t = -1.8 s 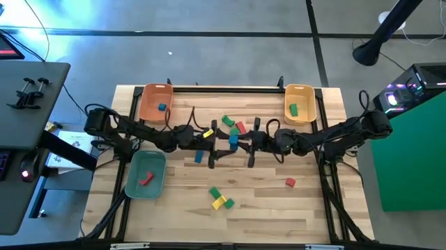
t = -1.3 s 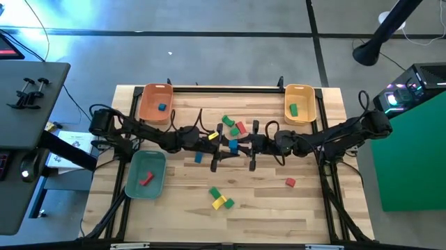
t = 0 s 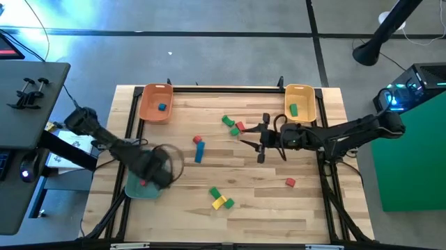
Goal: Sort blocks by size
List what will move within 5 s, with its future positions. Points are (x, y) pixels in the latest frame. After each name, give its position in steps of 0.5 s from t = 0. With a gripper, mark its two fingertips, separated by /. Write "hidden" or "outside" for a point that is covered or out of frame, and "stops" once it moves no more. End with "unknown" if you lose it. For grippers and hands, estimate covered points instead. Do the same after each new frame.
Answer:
robot's left gripper: (149, 168)/(153, 171) (143, 177)/(147, 180) (131, 167)/(140, 174) (173, 138)/(181, 146) (184, 122)/(193, 128) (195, 110)/(202, 117) (204, 105)/(208, 115) (199, 109)/(203, 118) (189, 136)/(193, 144) (190, 134)/(197, 140) (190, 131)/(197, 138)
robot's right gripper: (241, 140)/(242, 132) (241, 142)/(242, 133) (241, 142)/(242, 133) (239, 148)/(238, 140) (230, 141)/(231, 133) (234, 117)/(236, 111) (238, 113)/(240, 107) (237, 114)/(240, 109) (231, 136)/(232, 130) (229, 148)/(230, 141) (229, 147)/(230, 140)

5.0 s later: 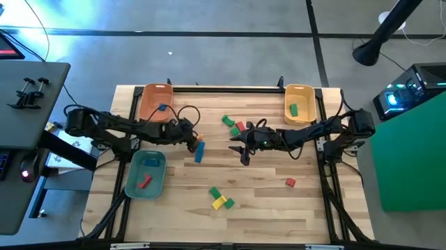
small red block: (197, 140) (196, 142) hidden hidden hidden hidden hidden (154, 117) stops
robot's left gripper: (190, 131)/(197, 138) (185, 128)/(193, 135) (188, 131)/(196, 137) (194, 132)/(197, 134) (168, 101)/(172, 102) (157, 100)/(162, 102) (155, 97)/(162, 101) (168, 89)/(175, 94) (185, 87)/(192, 93) (188, 89)/(194, 95) (193, 95)/(199, 103)
robot's right gripper: (229, 147)/(230, 140) (229, 147)/(231, 141) (229, 148)/(231, 141) (229, 148)/(231, 141) (229, 148)/(231, 141) (229, 147)/(231, 141) (232, 150)/(233, 143) (246, 130)/(249, 124) (242, 127)/(244, 122) stops

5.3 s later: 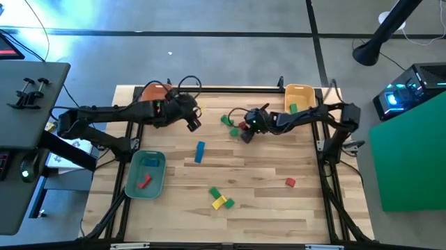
long red block: (243, 126) (252, 131) (252, 131) hidden hidden hidden (300, 119) hidden hidden hidden (300, 119)
robot's left gripper: (191, 101)/(197, 108) (188, 103)/(194, 110) (184, 111)/(191, 117) (185, 112)/(192, 119) (185, 111)/(192, 118) (188, 109)/(195, 117) (189, 111)/(195, 118) (190, 112)/(197, 120) (200, 114)/(205, 123) stops
robot's right gripper: (244, 131)/(248, 126) (255, 130)/(260, 125) (249, 136)/(257, 129) (246, 121)/(249, 117) (288, 103)/(292, 102) (291, 106)/(297, 104) (285, 101)/(297, 96) (259, 124)/(268, 116) (253, 130)/(262, 122) (263, 157)/(267, 145) (291, 179)/(297, 168)

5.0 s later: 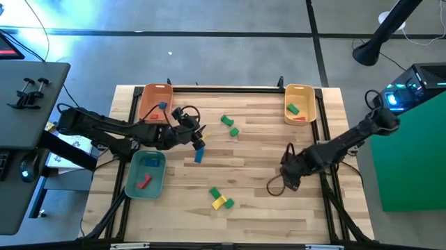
small red block: hidden hidden hidden (269, 167) (248, 147) (248, 145) (248, 142) (241, 133) (224, 115) hidden hidden
robot's left gripper: (200, 117)/(206, 125) (204, 117)/(209, 126) (204, 117)/(209, 126) (217, 125)/(220, 135) (247, 138)/(245, 148) (253, 136)/(251, 146) (253, 140)/(251, 147) (248, 132)/(248, 139) (225, 111)/(227, 116) (163, 95)/(168, 98) (157, 100)/(161, 103)
robot's right gripper: (291, 179)/(297, 168) (288, 183)/(294, 172) (290, 186)/(295, 178) (263, 171)/(265, 167) (247, 147)/(246, 141) (247, 146)/(246, 140) (247, 146)/(246, 140) (249, 138)/(251, 127) (254, 136)/(257, 126) stops

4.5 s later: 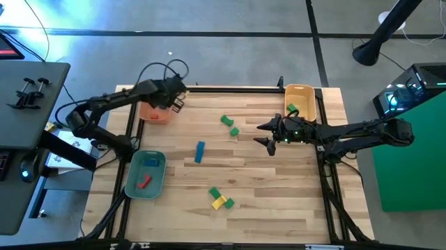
robot's left gripper: (163, 95)/(168, 98) (157, 100)/(161, 103) (154, 98)/(162, 105) (175, 102)/(184, 110) (192, 131)/(199, 138) (206, 157)/(204, 168) (213, 179)/(206, 189) (221, 201)/(215, 211) (225, 207)/(221, 216) (222, 211)/(221, 215) (217, 201)/(217, 202)
robot's right gripper: (254, 138)/(257, 128) (254, 139)/(257, 128) (253, 131)/(257, 120) (253, 131)/(257, 120) (252, 136)/(255, 125) (252, 136)/(255, 125) (252, 138)/(255, 128) (251, 148)/(252, 138) (252, 158)/(252, 147) stops

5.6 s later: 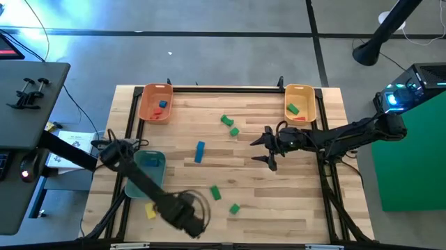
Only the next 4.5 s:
robot's left gripper: (175, 219)/(178, 221) (146, 229)/(159, 231) (141, 220)/(153, 221) (143, 213)/(155, 215) (147, 210)/(158, 213) (154, 212)/(163, 220) (149, 208)/(150, 220) (144, 207)/(144, 210) (145, 208)/(145, 208) (149, 215)/(149, 215)

